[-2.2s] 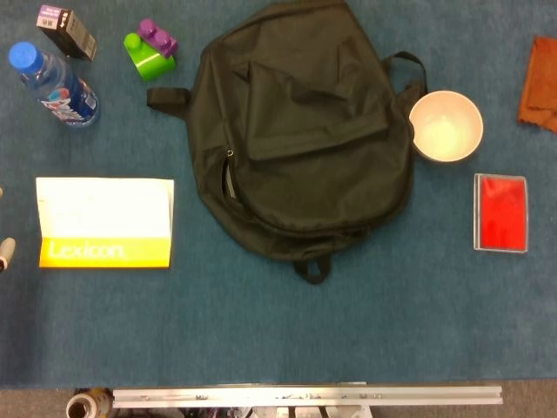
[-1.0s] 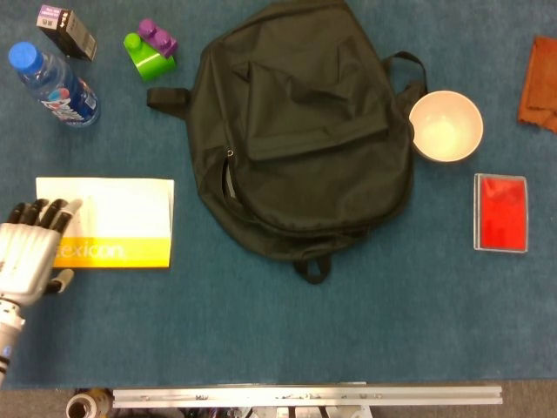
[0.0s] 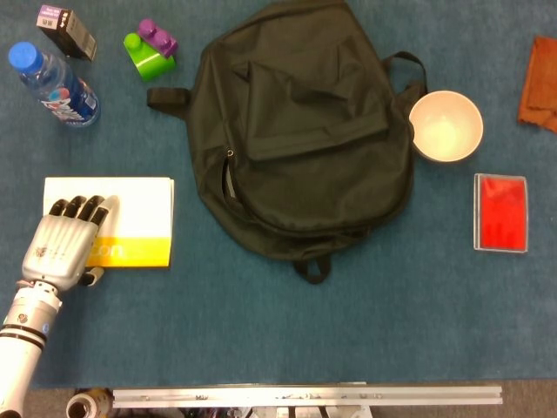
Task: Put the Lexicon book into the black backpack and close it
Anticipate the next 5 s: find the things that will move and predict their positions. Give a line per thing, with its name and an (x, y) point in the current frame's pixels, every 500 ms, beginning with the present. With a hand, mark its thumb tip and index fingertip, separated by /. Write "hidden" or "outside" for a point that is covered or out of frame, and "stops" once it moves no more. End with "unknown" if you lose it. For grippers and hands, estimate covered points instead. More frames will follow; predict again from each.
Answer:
white and yellow Lexicon book: (108, 222) (111, 208) (110, 182) (106, 160) (101, 153) (92, 152) (79, 150) (76, 149) (92, 158) (117, 174) (121, 181)
left robot hand: (100, 270)/(114, 199) (105, 255)/(114, 197) (107, 222)/(111, 175) (99, 192)/(99, 158) (89, 181)/(86, 159) (81, 182)/(75, 163) (71, 184)/(65, 168) (67, 187)/(61, 175) (78, 198)/(72, 186) (98, 214)/(93, 202) (102, 221)/(97, 209)
right robot hand: outside outside outside outside outside outside outside outside (461, 240)/(449, 186) (390, 236)/(370, 188) (353, 232)/(329, 185)

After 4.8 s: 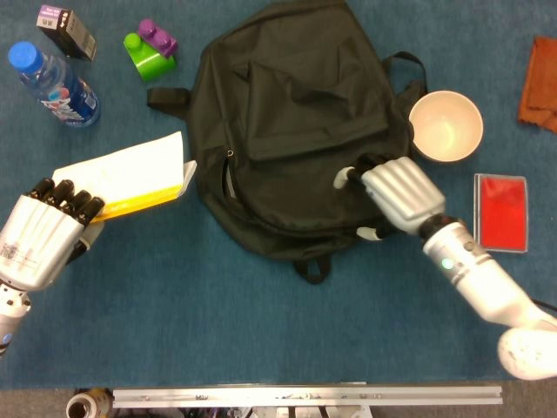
white and yellow Lexicon book: (121, 181) (121, 182) (117, 180) (149, 189) (191, 193) (226, 187) (244, 188) (254, 184) (272, 186) (280, 182) (281, 177)
black backpack: (298, 135) (298, 135) (298, 135) (305, 142) (302, 141) (298, 140) (295, 138) (291, 136) (291, 136) (289, 135) (285, 134)
left robot hand: (102, 221)/(97, 209) (101, 222)/(97, 210) (97, 220)/(91, 207) (124, 228)/(122, 214) (163, 229)/(166, 215) (197, 223)/(203, 209) (228, 224)/(238, 210) (249, 222)/(261, 207) (269, 222)/(280, 209) (280, 217)/(291, 202) (289, 212)/(302, 198)
right robot hand: (359, 232)/(337, 185) (340, 232)/(312, 183) (329, 192)/(309, 165) (316, 152)/(304, 125) (292, 127)/(282, 99) (270, 117)/(259, 88) (257, 110)/(245, 81) (258, 103)/(246, 74) (257, 103)/(245, 74) (253, 106)/(241, 78) (253, 102)/(242, 73)

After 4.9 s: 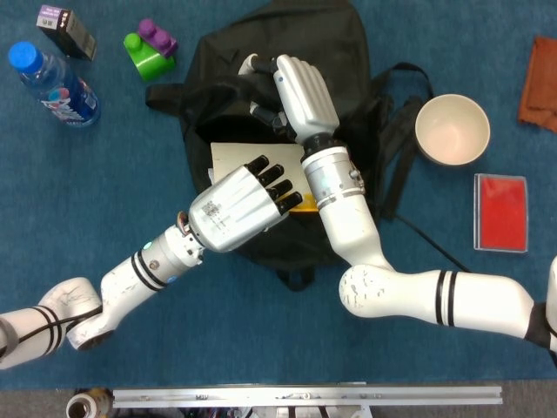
white and yellow Lexicon book: (281, 179) (283, 173) (290, 170) (289, 167) (283, 159) (281, 154) (282, 153) (281, 150) (277, 146) stops
left robot hand: (288, 213)/(300, 199) (295, 209)/(308, 195) (307, 208)/(322, 197) (312, 201)/(325, 188) (308, 188)/(321, 172) (306, 177)/(317, 161) (309, 174)/(320, 157) (311, 172)/(321, 155) (308, 167)/(319, 144) (304, 174)/(318, 145) (288, 189)/(304, 149)
right robot hand: (253, 102)/(242, 73) (253, 102)/(241, 73) (251, 103)/(239, 75) (249, 108)/(237, 80) (248, 110)/(235, 83) (248, 111)/(235, 84) (249, 111)/(236, 84) (251, 108)/(238, 82) (254, 105)/(241, 79) (258, 100)/(245, 73) (263, 98)/(251, 71)

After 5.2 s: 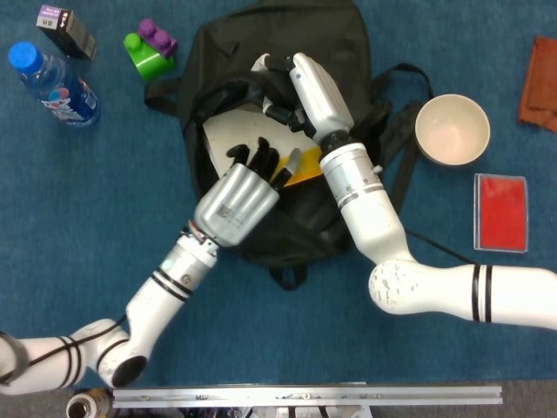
white and yellow Lexicon book: (275, 148) (275, 151) (277, 152) (287, 152) (298, 152) (295, 152) (295, 154) (294, 158) (293, 167) (293, 169) hidden
black backpack: (285, 132) (285, 132) (286, 132) (292, 133) (299, 133) (299, 133) (300, 133) (301, 135) (303, 137) stops
left robot hand: (279, 195)/(297, 152) (260, 192)/(279, 146) (266, 195)/(285, 149) (286, 201)/(305, 158) (309, 208)/(328, 167) (275, 197)/(296, 150) (219, 200)/(241, 149) (159, 200)/(177, 136) (82, 185)/(92, 102) (56, 183)/(58, 99) (44, 181)/(42, 97)
right robot hand: (265, 97)/(253, 71) (265, 102)/(253, 76) (266, 104)/(254, 77) (265, 106)/(253, 79) (264, 108)/(251, 82) (263, 113)/(250, 86) (268, 108)/(254, 83) (274, 115)/(258, 91) (278, 157)/(252, 125) (290, 202)/(254, 124) (282, 237)/(247, 149)

